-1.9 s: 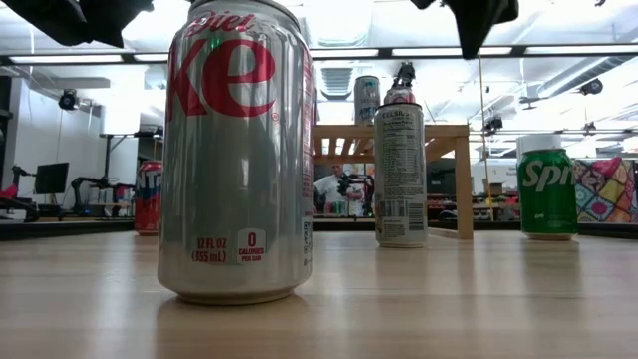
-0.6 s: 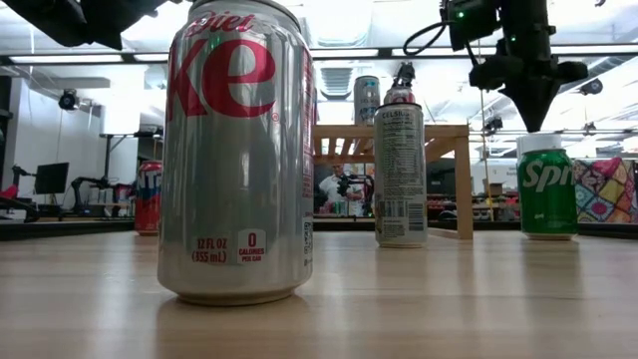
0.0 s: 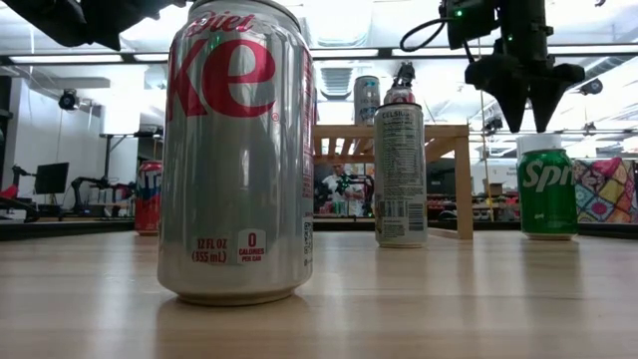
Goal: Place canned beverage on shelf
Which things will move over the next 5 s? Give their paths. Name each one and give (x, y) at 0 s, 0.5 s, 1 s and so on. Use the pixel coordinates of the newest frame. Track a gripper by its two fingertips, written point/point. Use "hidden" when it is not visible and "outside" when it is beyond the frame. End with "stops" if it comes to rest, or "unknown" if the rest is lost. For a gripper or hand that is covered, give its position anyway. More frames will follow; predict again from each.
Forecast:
green Sprite can: (547, 194) (547, 194) (544, 188) (520, 138) (496, 87) (448, 53) (352, 50) (296, 53) (279, 55) hidden hidden
robot's left gripper: outside outside outside outside outside outside outside (270, 49)/(270, 37) (272, 67)/(273, 59) (272, 67)/(273, 54) (272, 61)/(272, 50)
robot's right gripper: (514, 129)/(537, 129) (527, 153)/(557, 149) (526, 178)/(556, 174) (522, 164)/(548, 161) (475, 77)/(499, 84) (434, 18)/(454, 39) (340, 17)/(355, 42) (290, 35)/(305, 54) (277, 50)/(293, 65) (268, 43)/(286, 59) (262, 35)/(283, 56)

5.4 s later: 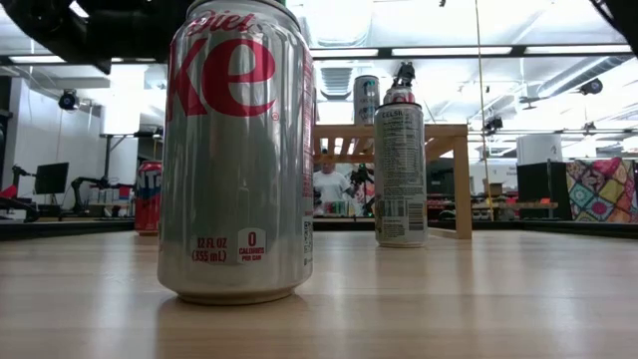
robot's left gripper: (262, 37)/(253, 23) outside outside outside outside outside outside outside (212, 16)/outside (201, 31)/(198, 15) (189, 15)/outside
robot's right gripper: outside outside outside outside outside outside outside outside outside (225, 18)/(245, 35) (237, 50)/(259, 65)

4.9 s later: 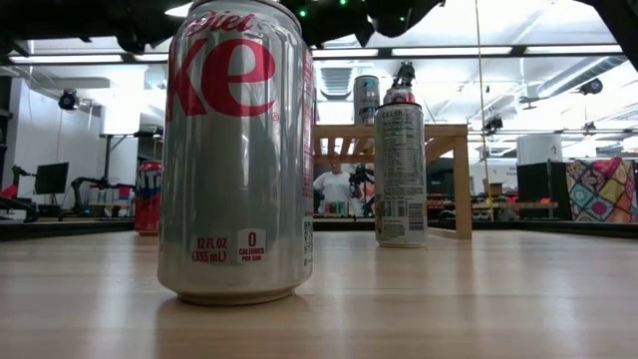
robot's left gripper: (190, 16)/outside (189, 15)/outside (189, 16)/outside (195, 23)/(192, 9) (201, 31)/(198, 16) (205, 36)/(202, 20) (221, 54)/(220, 52) (237, 69)/(237, 69) (246, 77)/(246, 77) (246, 91)/(246, 91) (250, 90)/(250, 90)
robot's right gripper: (231, 38)/(252, 56) (234, 71)/(258, 84) (235, 75)/(261, 87) (235, 72)/(261, 84) (232, 55)/(258, 67) (241, 9)/(265, 21) (266, 37)/(271, 40) (268, 55)/(268, 55) (272, 62)/(272, 62) stops

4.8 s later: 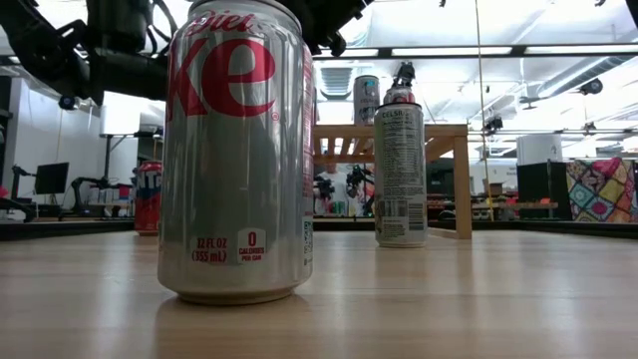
robot's left gripper: (245, 92)/(245, 92) (254, 94)/(254, 94) (251, 99)/(251, 99) (250, 100)/(250, 100) (250, 98)/(250, 98) (247, 99)/(247, 99) (250, 102)/(250, 102) (258, 106)/(258, 106) (259, 107)/(259, 107) (261, 99)/(261, 99) (254, 97)/(254, 97)
robot's right gripper: (272, 62)/(272, 62) (275, 69)/(275, 69) (279, 74)/(279, 74) (279, 73)/(279, 73) (280, 75)/(280, 75) (280, 75)/(280, 75) (280, 74)/(280, 74) (280, 74)/(280, 74) (296, 55)/(296, 55) (302, 37)/(302, 38) (304, 40)/(304, 40)

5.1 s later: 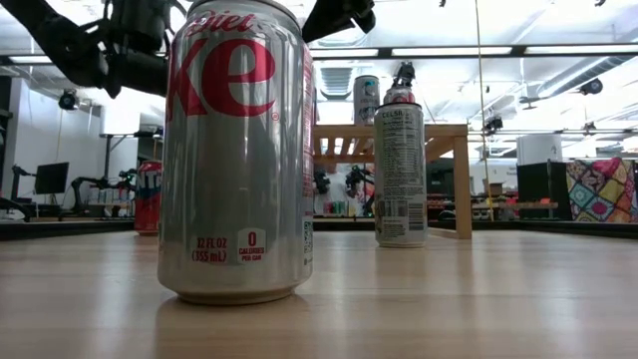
robot's left gripper: (247, 99)/(247, 99) (234, 101)/(234, 101) (233, 99)/(233, 99) (236, 101)/(236, 101) (251, 105)/(251, 105) (245, 108)/(245, 108) (246, 68)/(246, 68) (234, 33)/(234, 33) (236, 34)/(236, 34) (255, 16)/(255, 16) (254, 57)/(254, 57)
robot's right gripper: (304, 40)/(304, 40) (304, 40)/(304, 40) (305, 44)/(305, 44) (305, 44)/(305, 44) (305, 44)/(305, 44) (305, 44)/(305, 45) (307, 49)/(307, 49) (318, 51)/(318, 51) (318, 40)/(318, 40) stops

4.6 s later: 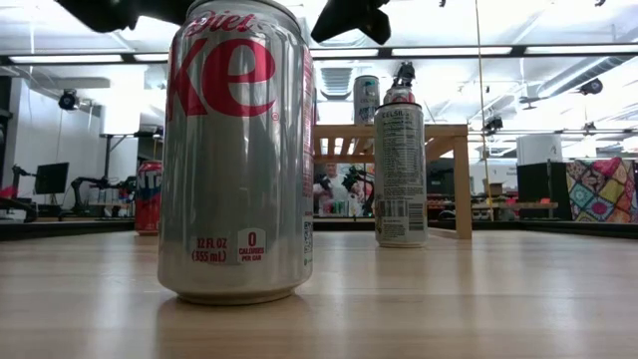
robot's left gripper: (258, 23)/(258, 23) (255, 60)/(255, 60) (251, 70)/(251, 70) (250, 62)/(250, 62) outside outside outside outside outside outside outside
robot's right gripper: (317, 39)/(317, 39) (318, 40)/(318, 40) (318, 40)/(318, 40) (318, 40)/(318, 40) (316, 26)/(316, 27) (443, 48)/(443, 48) (520, 46)/(520, 46) (490, 55)/(497, 61) (409, 77)/(440, 95) (390, 107)/(421, 121) (380, 106)/(411, 120)

